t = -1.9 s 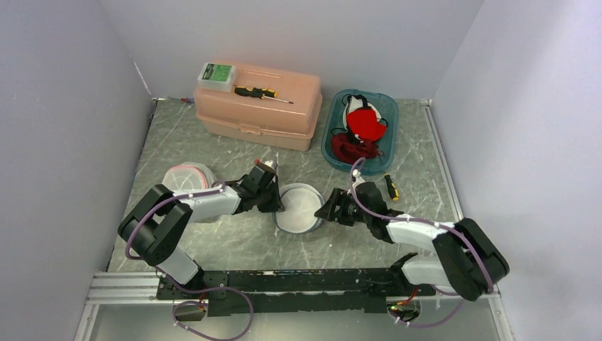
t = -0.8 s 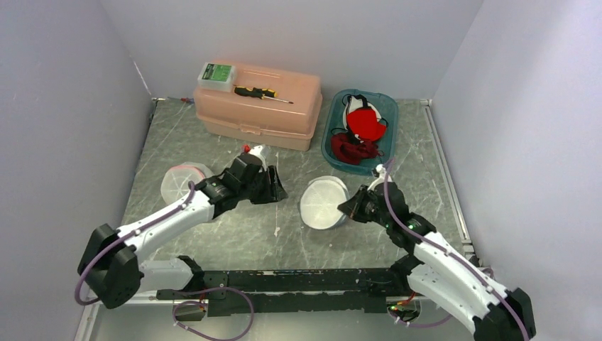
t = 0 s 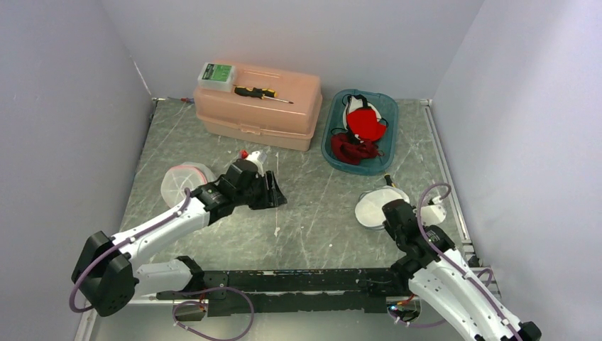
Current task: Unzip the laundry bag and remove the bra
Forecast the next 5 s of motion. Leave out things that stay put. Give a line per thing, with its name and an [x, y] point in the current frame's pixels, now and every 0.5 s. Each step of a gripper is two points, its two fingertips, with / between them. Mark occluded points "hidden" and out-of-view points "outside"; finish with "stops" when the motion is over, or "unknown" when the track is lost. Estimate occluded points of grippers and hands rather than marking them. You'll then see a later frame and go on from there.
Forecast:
white mesh laundry bag with blue trim: [382, 207] [389, 205] [395, 203] [401, 201] [405, 202] stops
white mesh laundry bag with pink zipper: [189, 187] [189, 187] [189, 187] [189, 187] [189, 187] [189, 187] [189, 187] [189, 187] [189, 187] [191, 187] [205, 192]
black and yellow hand tool: [391, 187] [396, 186] [400, 184] [404, 183] [404, 183] [404, 183] hidden [404, 183] stops
robot's left gripper: [273, 202]/[286, 200] [275, 208]/[287, 206] [275, 208]/[287, 206] [269, 206]/[282, 204] [265, 206]/[278, 204] [260, 206]/[273, 204] [254, 208]/[267, 207] [227, 200]/[245, 196] [187, 203]/[211, 192] [164, 208]/[186, 191] [162, 210]/[184, 194]
robot's right gripper: [391, 221]/[392, 221] [408, 225]/[409, 226] [404, 202]/[415, 225] [413, 181]/[425, 201] [408, 190]/[411, 194] [413, 197]/[419, 208] [406, 161]/[418, 179] [291, 176]/[310, 173] [231, 199]/[248, 192] [199, 186]/[212, 180] [205, 192]/[205, 192]

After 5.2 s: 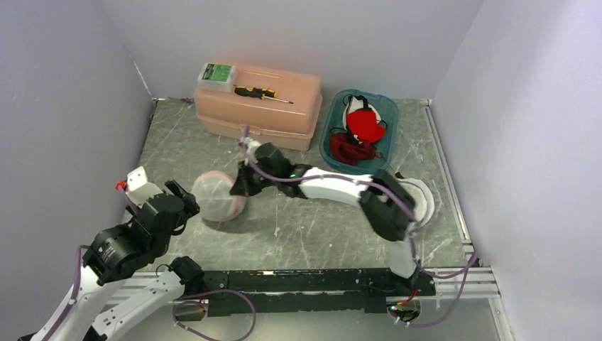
white mesh laundry bag with pink zipper: [218, 196] [248, 209] [278, 223] [297, 231] [298, 230] [298, 230] [297, 231] [290, 203] [289, 197] [287, 203] [283, 203]
robot's left gripper: [170, 208]/[193, 195] [228, 196]/[250, 195] [268, 194]/[284, 203] [283, 191]/[299, 202] [298, 186]/[310, 197] [305, 204]/[310, 210] [305, 220]/[305, 220] [288, 181]/[288, 181] [284, 180]/[284, 180] [262, 198]/[275, 187] [249, 208]/[273, 204]
robot's right gripper: [231, 192]/[232, 192] [293, 201]/[293, 201] [316, 232]/[317, 232] [316, 230]/[327, 225] [321, 238]/[331, 234] [322, 238]/[332, 233] [323, 232]/[334, 227] [325, 218]/[336, 214] [320, 211]/[330, 208] [322, 215]/[333, 212] [317, 227]/[328, 222]

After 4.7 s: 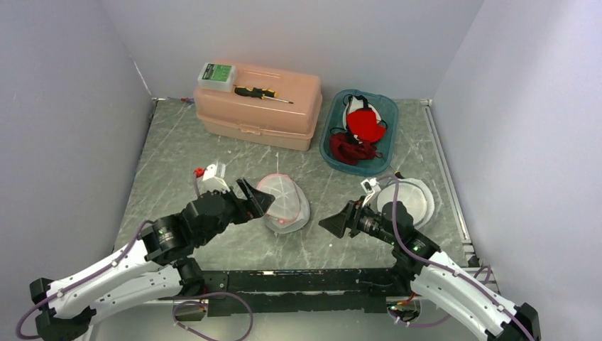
white mesh laundry bag with pink zipper: [283, 203] [283, 203] [283, 203] [280, 203] [278, 199] [278, 178] [277, 175] stops
robot's left gripper: [252, 202]/[273, 196] [247, 225]/[267, 215] [259, 210]/[270, 198] [262, 207]/[267, 202] [269, 191]/[269, 191] [276, 170]/[276, 170] [278, 166]/[278, 166] stops
robot's right gripper: [319, 222]/[330, 218] [317, 228]/[327, 222] [315, 231]/[324, 226] [308, 229]/[317, 224] [305, 218]/[312, 212] [291, 209]/[296, 202] [286, 203]/[291, 196] [285, 199]/[288, 194] [285, 195]/[287, 193] stops

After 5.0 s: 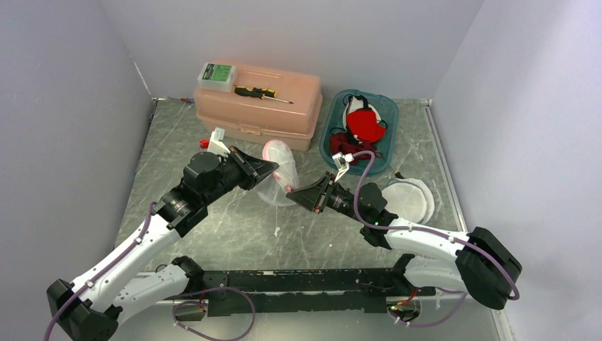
white mesh laundry bag with pink zipper: [277, 173] [277, 177] [289, 184] [306, 194] stops
robot's left gripper: [277, 164]/[277, 164] [277, 167]/[277, 167] [286, 176]/[286, 176] [304, 183]/[304, 183] [281, 190]/[295, 184] [274, 224]/[292, 212] [286, 220]/[296, 211] [292, 213]/[292, 213] [291, 206]/[291, 206] [296, 192]/[296, 192] [272, 200]/[290, 194]
robot's right gripper: [287, 194]/[288, 193] [291, 195]/[291, 195] [315, 202]/[315, 202] [331, 214]/[331, 214] [324, 227]/[324, 227] [311, 229]/[311, 229] [302, 234]/[303, 234] [306, 231]/[306, 231] [322, 224]/[322, 224] [315, 231]/[315, 231] [300, 233]/[300, 233]

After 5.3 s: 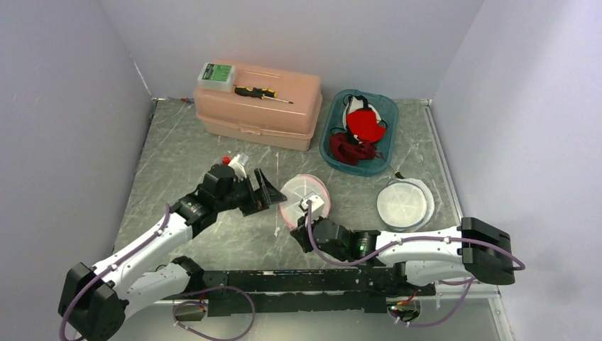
white mesh laundry bag with pink zipper: [305, 201] [305, 201] [305, 201] [306, 201] [303, 205] [302, 207] [303, 209] [298, 212] [299, 212] [297, 207] [296, 209]
robot's left gripper: [269, 206]/[285, 198] [286, 216]/[295, 211] [290, 211]/[290, 211] [296, 202]/[296, 202] [288, 198]/[300, 198] [258, 216]/[277, 208] [280, 216]/[292, 209] [289, 211]/[289, 211] [291, 211]/[291, 211] [292, 199]/[292, 199] [287, 203]/[296, 200]
robot's right gripper: [291, 232]/[291, 232] [290, 229]/[290, 229] [300, 229]/[300, 229] [315, 233]/[315, 233] [299, 237]/[299, 237] [288, 233]/[289, 233] [285, 234]/[286, 234] [292, 233]/[292, 232] [309, 231]/[309, 231] [312, 236]/[313, 236] [317, 233]/[317, 233]

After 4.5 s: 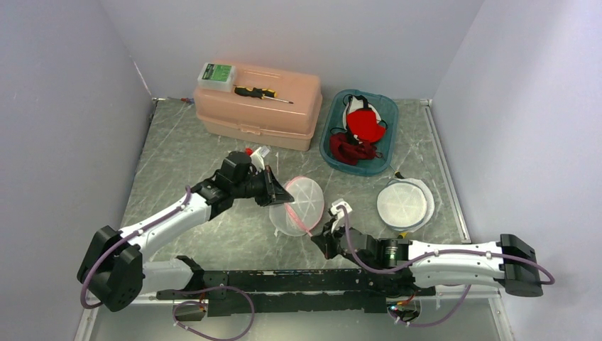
robot's left gripper: [292, 199]/[292, 199] [285, 204]/[297, 200] [261, 226]/[278, 217] [267, 234]/[287, 223] [270, 217]/[281, 211] [268, 215]/[285, 206] [281, 215]/[281, 214] [279, 211]/[279, 211] [283, 207]/[283, 207] [249, 200]/[272, 193] [250, 233]/[268, 219]
robot's right gripper: [312, 237]/[312, 237] [316, 233]/[317, 233] [297, 236]/[298, 236] [287, 236]/[287, 236] [290, 237]/[290, 237] [295, 239]/[295, 238] [295, 239]/[295, 238] [308, 240]/[309, 240] [319, 233]/[319, 233] [295, 240]/[295, 239] [274, 240]/[275, 240]

